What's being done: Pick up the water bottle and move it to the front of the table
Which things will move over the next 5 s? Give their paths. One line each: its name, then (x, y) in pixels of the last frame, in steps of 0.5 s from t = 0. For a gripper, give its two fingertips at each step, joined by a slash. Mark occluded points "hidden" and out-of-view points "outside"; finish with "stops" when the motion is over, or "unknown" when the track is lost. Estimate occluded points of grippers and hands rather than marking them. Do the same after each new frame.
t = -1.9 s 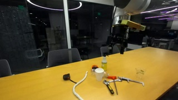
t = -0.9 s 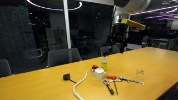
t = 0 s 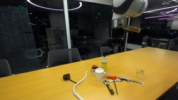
gripper: (119, 53)/(112, 54) (115, 57)/(110, 59) (116, 62)/(114, 64) (115, 64)/(115, 67) (114, 65)/(113, 68) (110, 62)/(108, 65) (108, 65)/(106, 68) (107, 66)/(105, 70) (106, 68)/(103, 71) (106, 70)/(103, 73) (107, 72)/(104, 75)

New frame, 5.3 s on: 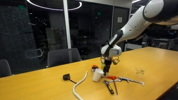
clear plastic water bottle: (100, 73) (99, 73) (98, 71) (101, 68) (110, 67) (119, 67) (126, 70) (130, 77) (132, 83) (133, 83) (133, 83)
white cup: (98, 75) (99, 77) (100, 77) (100, 76) (102, 75) stops
gripper: (108, 73)/(105, 76) (107, 76)/(106, 77) (106, 74)/(105, 75) (110, 69)/(109, 70) (120, 65)/(119, 66) (128, 59)/(128, 61) (133, 59)/(134, 61) (135, 65)/(136, 67) (136, 70)/(137, 72) (138, 71)/(139, 73) (138, 69)/(139, 73)

